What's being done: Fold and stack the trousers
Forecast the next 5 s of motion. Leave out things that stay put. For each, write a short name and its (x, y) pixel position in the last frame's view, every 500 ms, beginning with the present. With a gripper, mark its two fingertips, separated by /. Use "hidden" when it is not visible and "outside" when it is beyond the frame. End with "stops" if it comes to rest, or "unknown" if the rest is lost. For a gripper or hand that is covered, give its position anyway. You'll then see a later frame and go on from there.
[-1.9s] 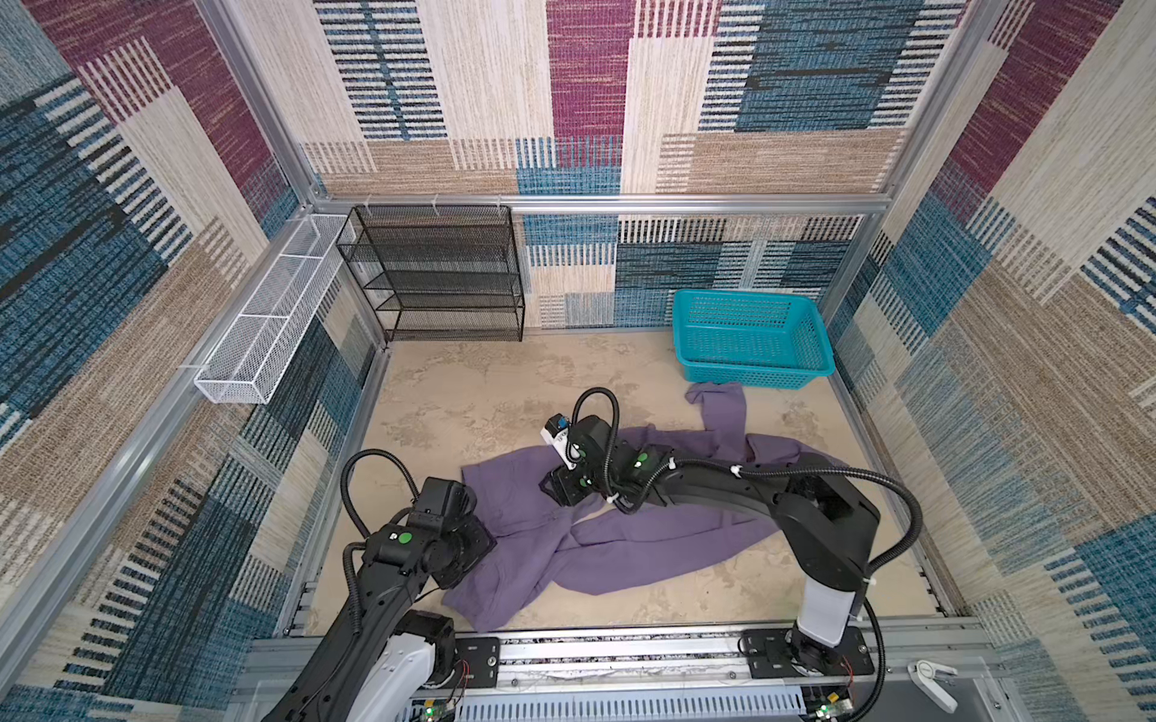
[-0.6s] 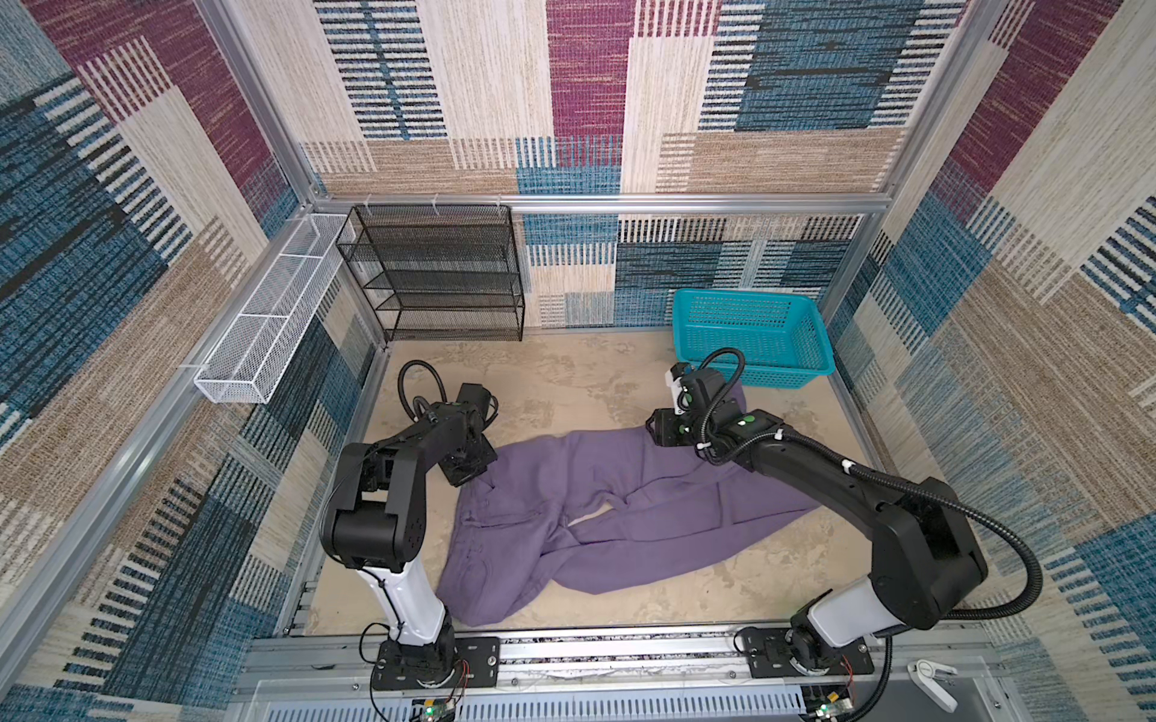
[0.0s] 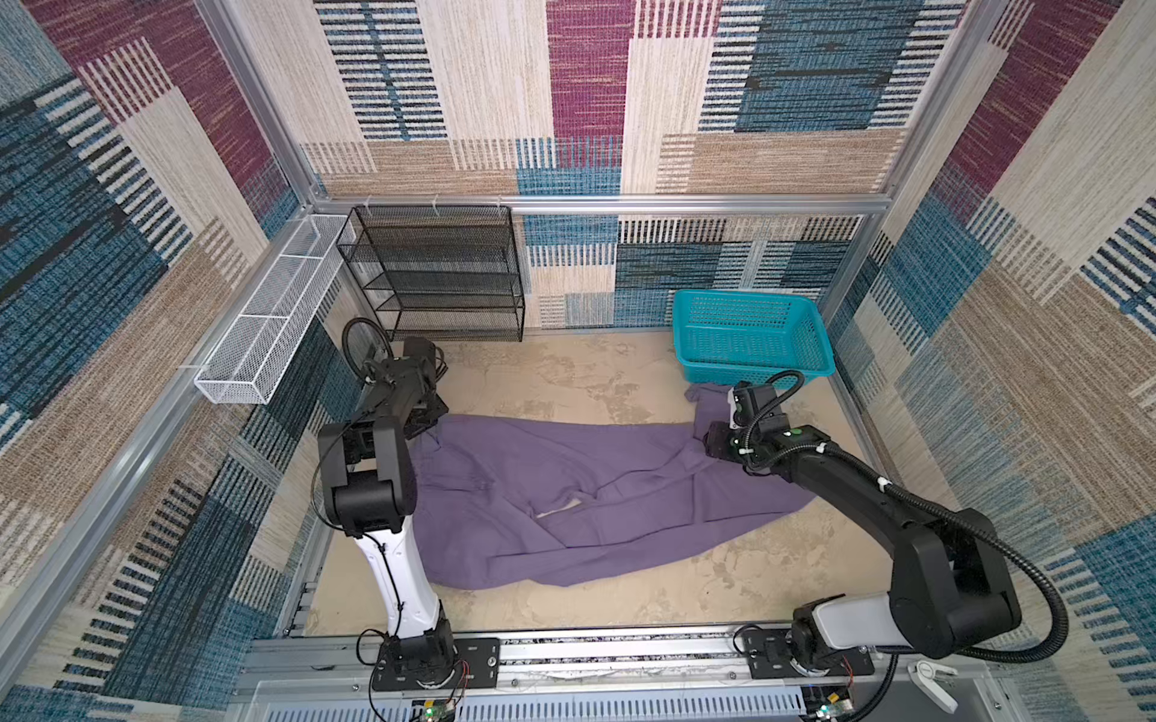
robot's left gripper: (417, 430)/(420, 429) (419, 425)/(439, 413) (466, 482)/(488, 470) (463, 477)/(481, 465) (464, 467)/(480, 455) (485, 415)/(496, 406) (495, 417)/(503, 411) (470, 407)/(476, 402) (465, 411)/(472, 405) (501, 399)/(515, 389) (584, 400)/(599, 394)
robot's right gripper: (705, 439)/(726, 444) (721, 438)/(742, 444) (709, 423)/(725, 428) (753, 443)/(755, 444) (789, 442)/(807, 461) (772, 418)/(784, 426) (765, 448)/(778, 456) (777, 456)/(792, 467) (796, 426)/(810, 438) (778, 432)/(795, 446) (782, 439)/(802, 454)

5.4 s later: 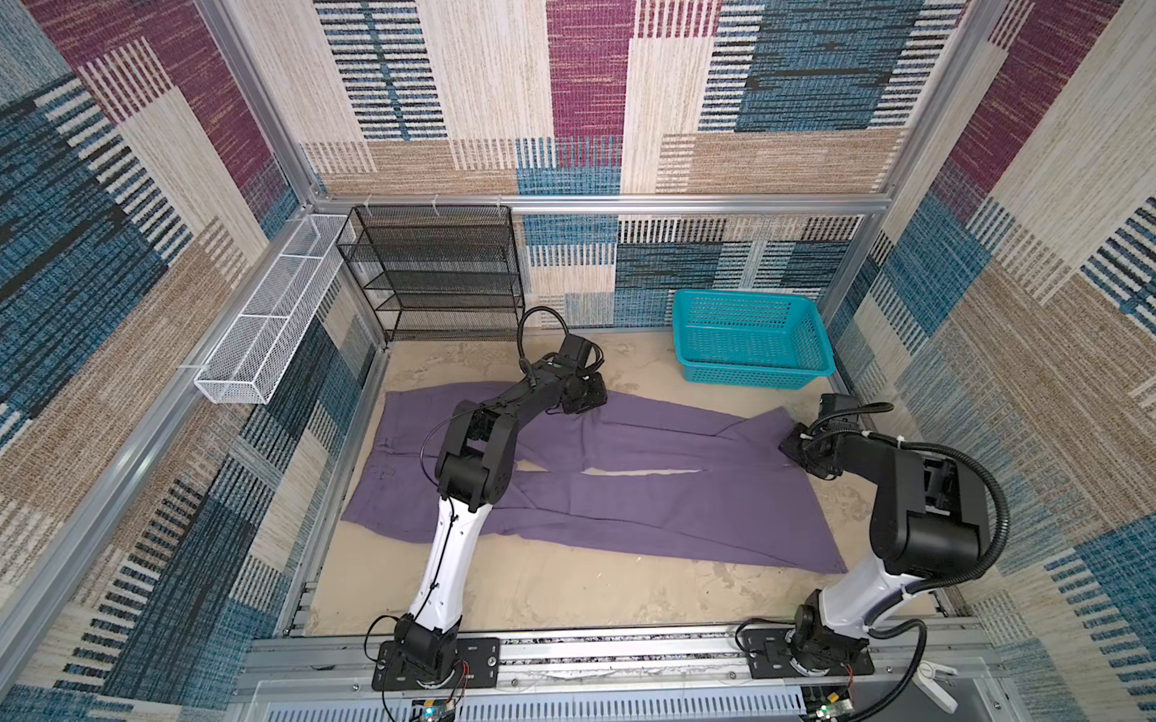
robot's left gripper: (594, 405)/(605, 401) (568, 397)/(579, 392) (579, 409)/(592, 404) (578, 418)/(592, 413) (580, 418)/(593, 413) (583, 413)/(597, 408) (578, 413)/(607, 402) (575, 406)/(606, 395) (588, 416)/(612, 407) (589, 419)/(620, 407) (597, 422)/(609, 418)
robot's right gripper: (791, 451)/(792, 451) (808, 478)/(808, 479) (791, 417)/(812, 435) (759, 415)/(780, 428) (777, 439)/(780, 440) (794, 385)/(798, 387) (778, 419)/(801, 432) (783, 453)/(788, 457) (774, 440)/(778, 442) (782, 474)/(788, 478) (790, 404)/(805, 418)

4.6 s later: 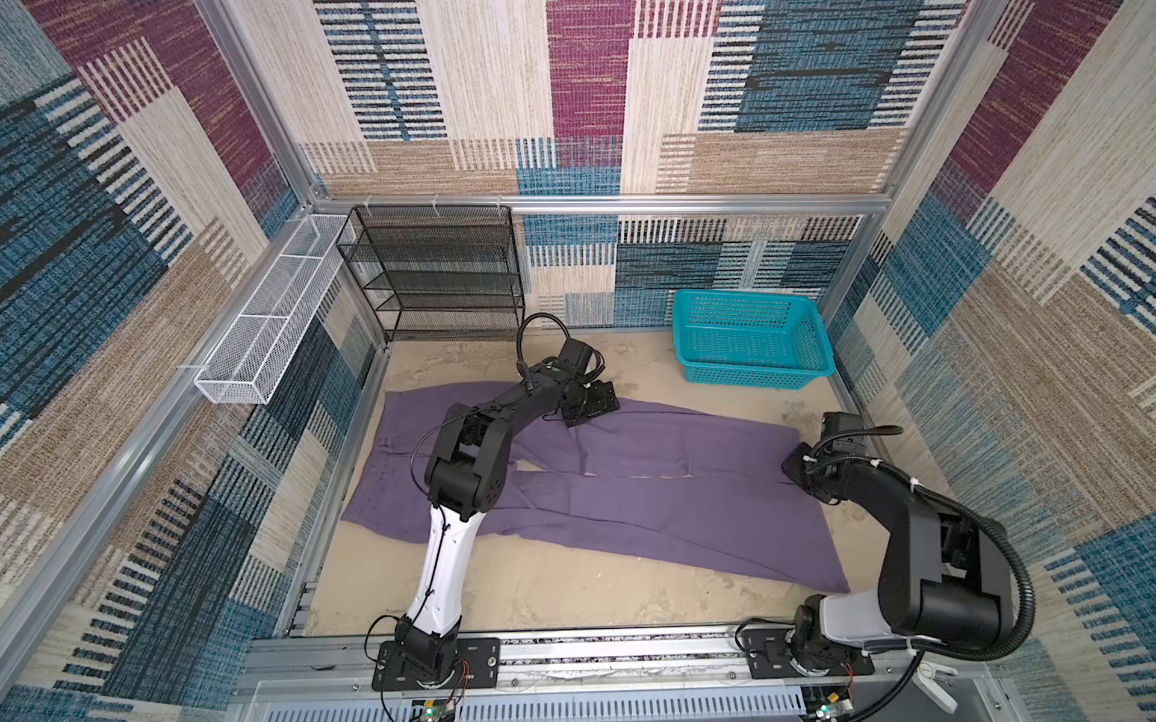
robot's left gripper: (591, 418)/(620, 406) (598, 423)/(608, 420) (596, 426)/(606, 423) (596, 427)/(606, 423) (597, 425)/(606, 422) (597, 424)/(606, 420) (577, 431)/(586, 428) (570, 434)/(579, 430) (571, 433)/(579, 429) (573, 428)/(581, 424) (575, 426)/(586, 422)
robot's right gripper: (790, 468)/(796, 474) (783, 407)/(801, 422) (788, 426)/(806, 443) (783, 420)/(784, 420) (815, 415)/(816, 416) (814, 447)/(815, 447) (805, 457)/(806, 458) (807, 431)/(823, 445) (779, 426)/(803, 445) (771, 392)/(772, 392) (753, 429)/(754, 430)

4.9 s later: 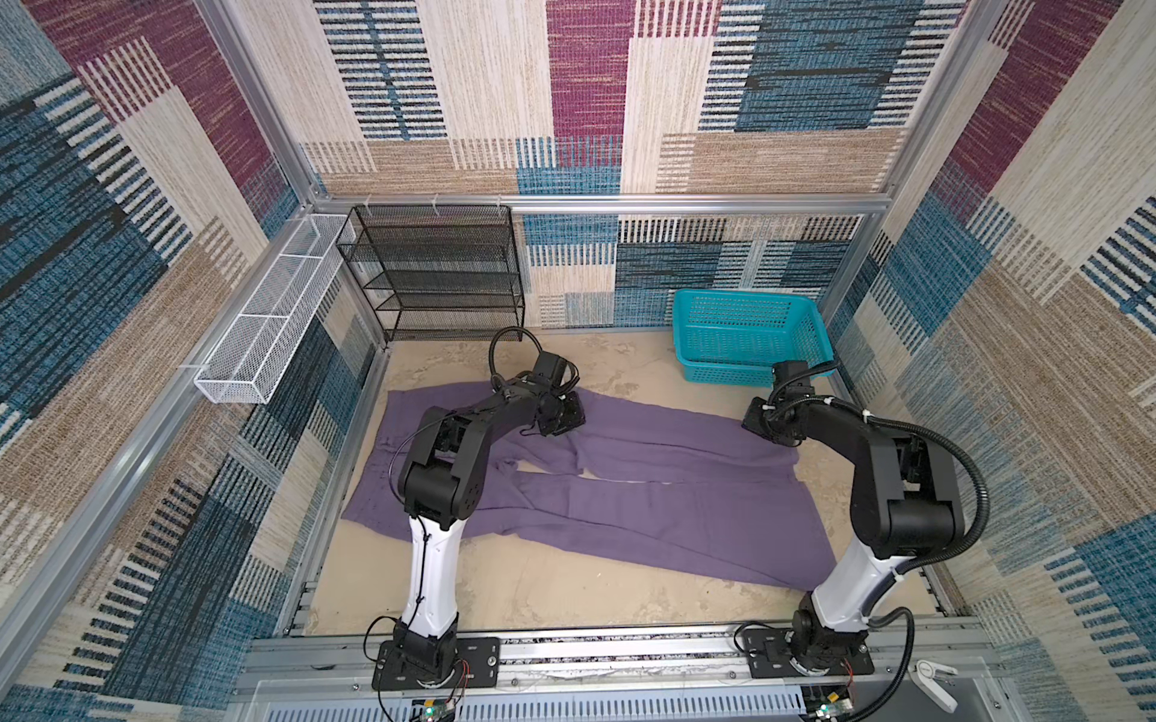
purple trousers: (594, 480) (598, 478) (600, 477) (600, 476) (601, 473) (605, 469) stops
robot's left gripper: (575, 426)/(585, 422) (580, 426)/(592, 421) (597, 423)/(619, 415) (589, 420)/(612, 412) (538, 435)/(563, 425) (496, 465)/(519, 453) (463, 494)/(487, 477) (463, 486)/(485, 469) (453, 492)/(477, 472) (480, 512)/(482, 511) (459, 520)/(461, 517)
robot's right gripper: (754, 426)/(755, 426) (756, 419)/(757, 420) (756, 395)/(757, 396) (773, 449)/(774, 450) (788, 425)/(789, 426) (790, 456)/(794, 459) (776, 506)/(779, 509) (809, 459)/(812, 462) (798, 452)/(803, 456) (684, 491)/(693, 491) (662, 520)/(668, 520)

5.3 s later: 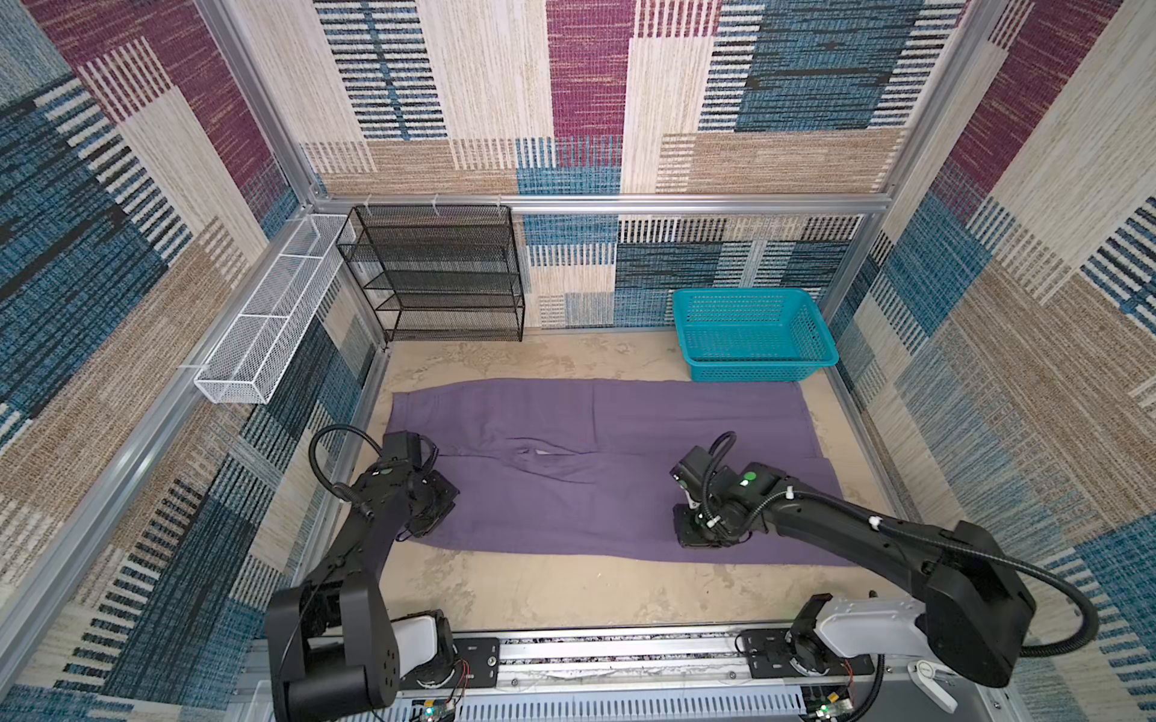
purple trousers: (612, 471) (612, 471) (612, 471) (611, 471) (610, 471) (608, 469) (605, 461) (603, 454) stops
robot's left gripper: (446, 511)/(449, 507) (398, 554)/(428, 512) (387, 563)/(403, 524) (388, 552)/(402, 515) (387, 540)/(400, 504) (397, 521)/(398, 520) (380, 507)/(381, 504) (359, 508)/(361, 505) (346, 493)/(347, 490) (334, 468)/(335, 465) (339, 456)/(340, 453)
robot's right gripper: (681, 539)/(690, 539) (762, 500)/(796, 528) (794, 507)/(827, 553) (811, 538)/(830, 571) (826, 542)/(830, 549) (827, 539)/(828, 541) (839, 493)/(840, 496) (862, 460)/(864, 463) (856, 445)/(858, 447) (832, 428)/(833, 430) (820, 406)/(822, 407)

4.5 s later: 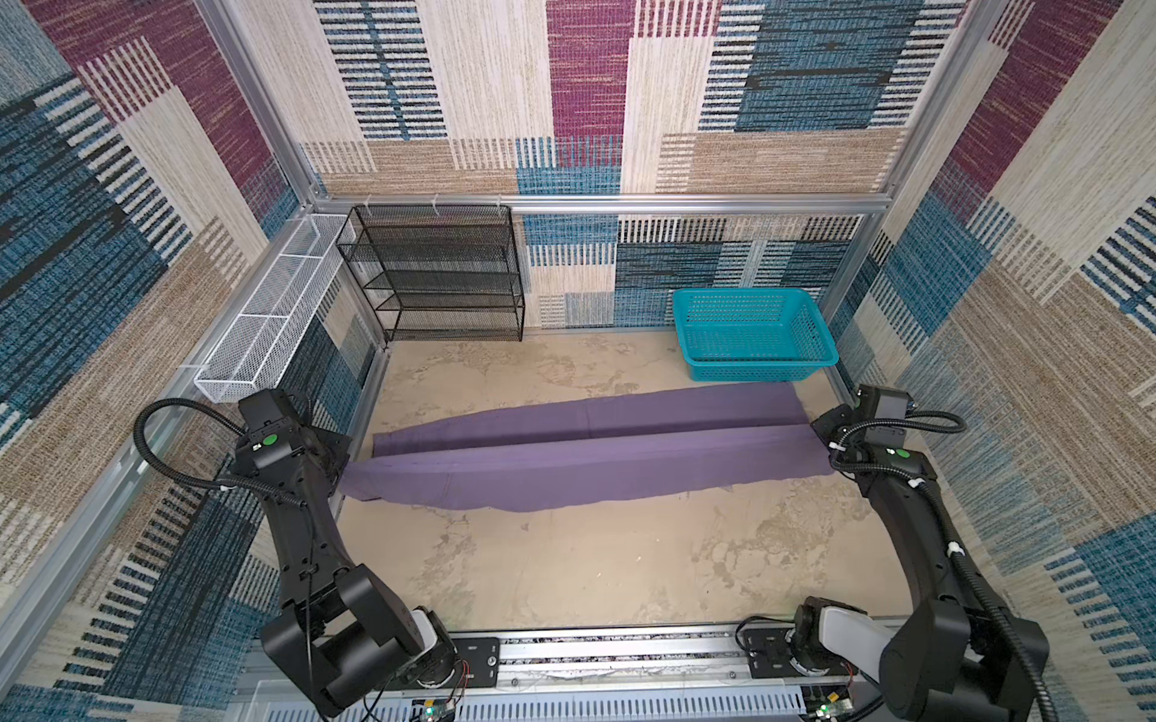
robot's left gripper: (334, 467)/(335, 464) (340, 456)/(341, 453) (342, 451)/(343, 448) (340, 450)/(341, 447) (351, 442)/(352, 440) (357, 422)/(359, 419) (362, 416)/(379, 391) (377, 432)/(398, 404) (403, 472)/(423, 444) (413, 476)/(431, 450) (432, 482)/(452, 457)
robot's right gripper: (831, 426)/(833, 428) (820, 405)/(822, 407) (839, 392)/(841, 394) (832, 413)/(834, 415) (802, 415)/(804, 417) (799, 403)/(807, 412) (795, 399)/(804, 409) (766, 410)/(777, 417) (722, 417)/(734, 422) (717, 440)/(729, 446) (767, 456)/(780, 467)

